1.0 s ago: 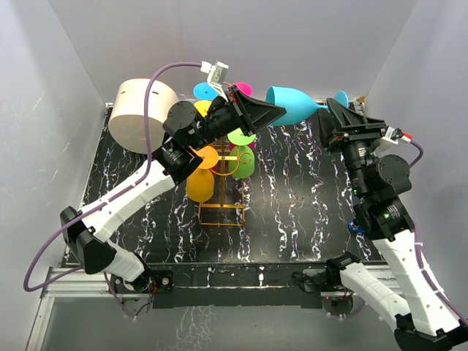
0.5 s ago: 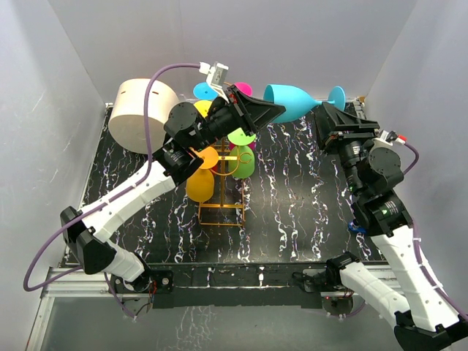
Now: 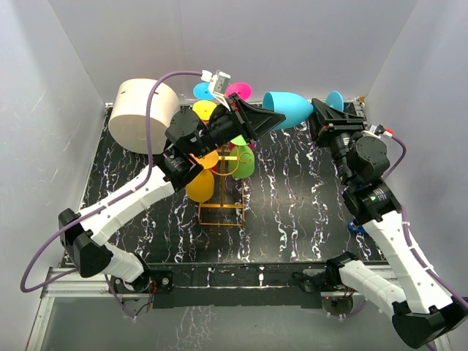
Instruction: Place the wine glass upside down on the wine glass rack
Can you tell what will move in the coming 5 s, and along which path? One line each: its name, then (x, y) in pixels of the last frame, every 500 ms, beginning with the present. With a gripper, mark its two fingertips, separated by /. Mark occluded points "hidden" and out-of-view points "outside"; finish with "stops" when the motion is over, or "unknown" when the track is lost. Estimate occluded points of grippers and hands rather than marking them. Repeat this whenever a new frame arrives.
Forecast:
teal plastic wine glass: (295, 109) (295, 110) (307, 137) (295, 159) (281, 177) (261, 179) (256, 175) (252, 176) (249, 176) stops
robot's left gripper: (285, 116)/(285, 117) (279, 121)/(282, 124) (253, 122)/(263, 128) (262, 133)/(273, 136) (250, 136)/(264, 137) (214, 127)/(234, 130) (194, 123)/(218, 126) (176, 121)/(203, 123) (165, 122)/(195, 123) (154, 125)/(189, 128) (139, 138)/(174, 142)
robot's right gripper: (315, 99)/(311, 105) (317, 98)/(314, 102) (329, 115)/(330, 117) (302, 149)/(306, 147) (275, 163)/(277, 159) (255, 166)/(257, 162) (250, 163)/(252, 159) (243, 165)/(244, 161) (238, 169)/(240, 165) (239, 176)/(248, 157) (272, 181)/(293, 164)

